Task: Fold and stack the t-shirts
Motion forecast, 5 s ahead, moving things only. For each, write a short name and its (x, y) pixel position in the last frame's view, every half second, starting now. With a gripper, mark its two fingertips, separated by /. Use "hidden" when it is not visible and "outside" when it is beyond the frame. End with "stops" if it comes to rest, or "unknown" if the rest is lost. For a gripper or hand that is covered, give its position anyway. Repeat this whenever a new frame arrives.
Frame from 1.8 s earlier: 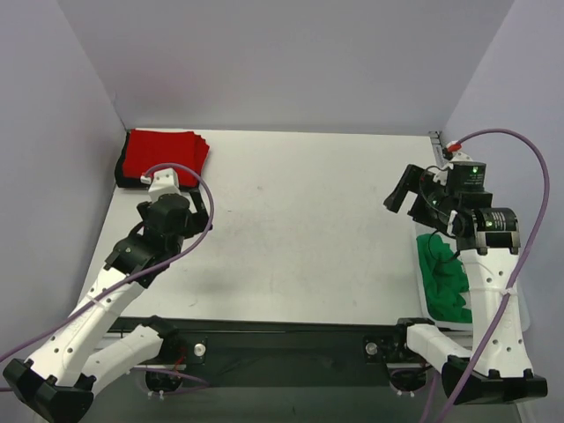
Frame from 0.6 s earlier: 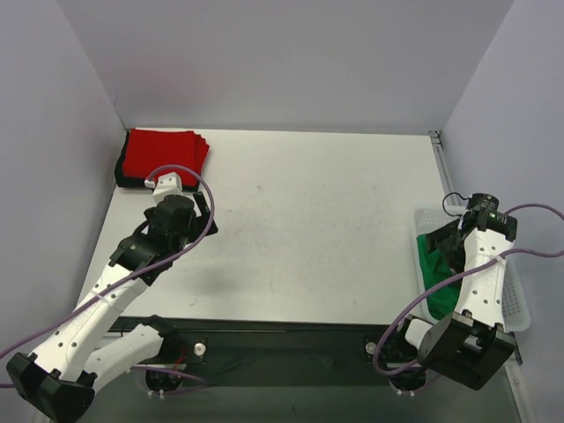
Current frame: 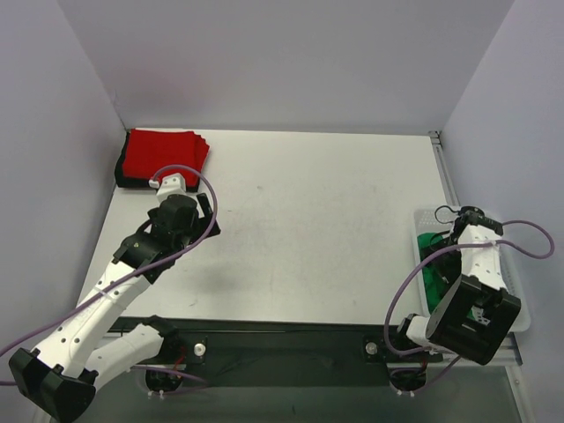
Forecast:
green t-shirt: (448, 277) (447, 275) (416, 225) (341, 204) (268, 233) (260, 247) (260, 247) (261, 237) (263, 225) (264, 220) (276, 226)
robot's left gripper: (184, 228)/(214, 220) (186, 228)/(216, 220) (189, 223)/(219, 216) (190, 222)/(219, 214) (180, 237)/(210, 228) (206, 258)/(231, 251) (222, 255)/(242, 249) (236, 240)/(236, 240) (211, 212)/(211, 212) (200, 199)/(200, 199) (182, 215)/(204, 209)
robot's right gripper: (425, 269)/(442, 296) (446, 252)/(448, 255) (470, 180)/(473, 184) (355, 114)/(359, 115) (352, 196)/(370, 203) (308, 243)/(321, 247) (296, 251)/(308, 255) (295, 249)/(298, 250) (311, 198)/(314, 199) (345, 174)/(348, 174) (329, 198)/(346, 203)

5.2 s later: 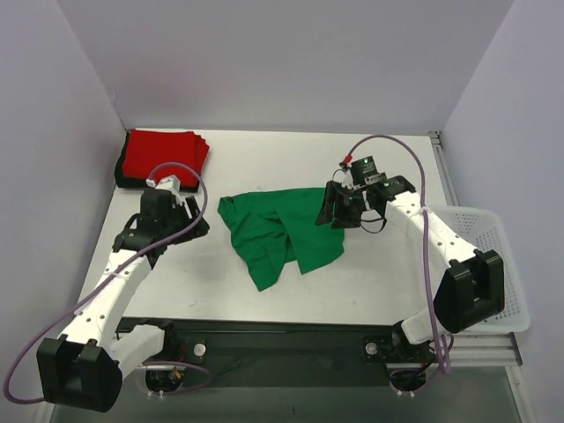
green t-shirt: (282, 230) (282, 230) (282, 230) (282, 230) (282, 230) (281, 229) (272, 230) (241, 240) (240, 250) stops
robot's left gripper: (188, 231)/(208, 225) (221, 270)/(239, 267) (233, 286)/(249, 285) (245, 283)/(260, 282) (258, 282)/(263, 282) (251, 276)/(251, 276) (230, 267)/(230, 267) (138, 205)/(138, 205) (160, 239)/(160, 239) (170, 243)/(170, 243) (172, 243)/(172, 243)
robot's right gripper: (318, 221)/(333, 225) (310, 251)/(323, 254) (305, 258)/(318, 262) (306, 262)/(319, 266) (306, 262)/(319, 265) (298, 264)/(310, 266) (301, 268)/(304, 268) (351, 203)/(354, 204) (366, 237)/(378, 241) (343, 255)/(353, 257) (323, 287)/(333, 289)

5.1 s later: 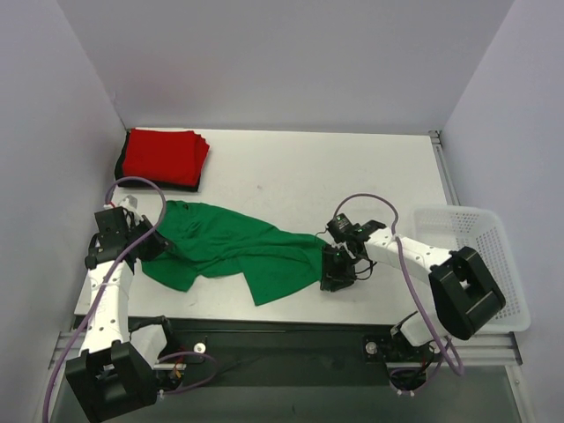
green t-shirt: (240, 252) (240, 252) (243, 246) (265, 198) (265, 170) (298, 196) (282, 139) (265, 183) (291, 236) (314, 231) (313, 230)
robot's left gripper: (172, 244)/(172, 244) (172, 244)/(172, 244) (172, 231)/(172, 231) (147, 118)/(147, 118) (86, 79)/(86, 79) (190, 88)/(190, 88) (155, 62)/(155, 62) (63, 52)/(63, 52) (218, 106)/(230, 99) (242, 160)/(263, 153) (248, 222)/(269, 212)
robot's right gripper: (322, 288)/(332, 289) (325, 288)/(330, 288) (340, 247)/(344, 248) (375, 153)/(379, 154) (433, 140)/(438, 140) (400, 127)/(405, 127) (429, 127)/(434, 128) (464, 118)/(469, 119) (391, 142)/(398, 144) (365, 158)/(388, 167) (335, 200)/(358, 207)

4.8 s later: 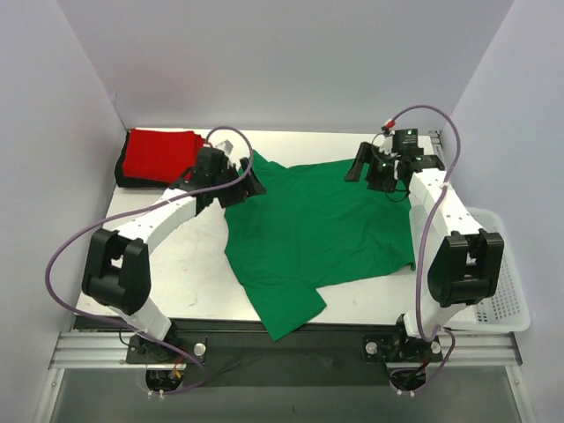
green t-shirt: (314, 231) (313, 229) (308, 221) (298, 211) (296, 210) (296, 209) (295, 203) stops
robot's left gripper: (244, 199)/(265, 190) (250, 228)/(268, 216) (238, 212)/(254, 199) (226, 190)/(244, 179) (231, 178)/(252, 170) (232, 222)/(253, 213) (230, 206)/(250, 198) (220, 198)/(242, 193) (190, 245)/(215, 241) (193, 266)/(210, 262) (200, 268)/(211, 265)
robot's right gripper: (346, 179)/(369, 186) (331, 213)/(353, 221) (323, 228)/(345, 236) (304, 216)/(326, 223) (304, 211)/(325, 218) (315, 233)/(338, 239) (311, 234)/(333, 241) (304, 228)/(326, 235) (303, 220)/(325, 227) (307, 224)/(330, 231) (310, 227)/(333, 234)

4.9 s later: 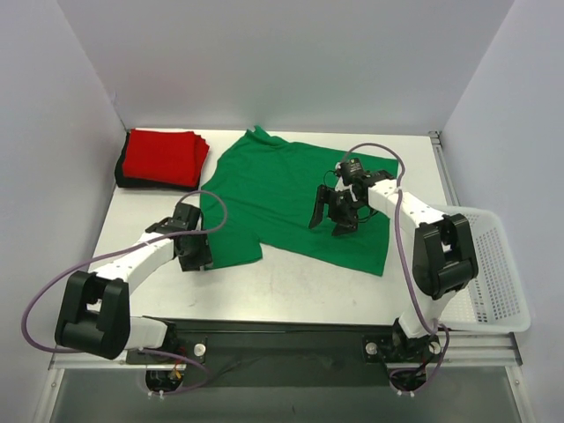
green t-shirt: (294, 200) (294, 200) (294, 200) (293, 202) (292, 203) (292, 203) (291, 203) (288, 211) (284, 225) (285, 228) (290, 221)
robot's left gripper: (199, 268)/(211, 265) (204, 266)/(207, 264) (201, 263)/(201, 263) (193, 263)/(193, 263) (191, 263)/(191, 263) (190, 263)/(190, 263) (190, 263)/(190, 263) (189, 263)/(189, 263) (183, 280)/(183, 280) (186, 264)/(186, 264) (214, 207)/(214, 207)
robot's right gripper: (310, 226)/(333, 233) (312, 228)/(334, 235) (337, 248)/(359, 256) (361, 268)/(375, 273) (371, 271)/(383, 276) (370, 275)/(381, 279) (370, 275)/(373, 277) (364, 288)/(368, 289) (366, 302)/(370, 303) (364, 304)/(368, 305) (365, 277)/(369, 279)

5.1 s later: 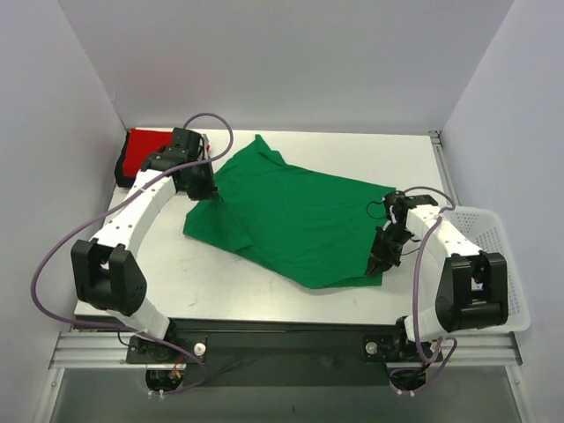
green t-shirt: (291, 219) (293, 212) (293, 210) (293, 210) (293, 211) (292, 211) (286, 220) (278, 245) (277, 253) stops
robot's left gripper: (218, 197)/(218, 197) (223, 180)/(223, 180) (225, 170)/(225, 170) (230, 167)/(230, 167) (223, 176)/(243, 172) (224, 212)/(243, 205) (216, 227)/(236, 219) (201, 259)/(223, 248) (198, 265)/(219, 254) (212, 260)/(224, 254) (218, 258)/(225, 256)
robot's right gripper: (367, 273)/(371, 275) (376, 258)/(379, 260) (378, 254)/(382, 256) (378, 251)/(382, 253) (368, 236)/(385, 246) (334, 239)/(351, 245) (333, 253)/(350, 259) (328, 282)/(345, 288) (325, 289)/(343, 294) (324, 283)/(341, 288) (324, 282)/(342, 288)

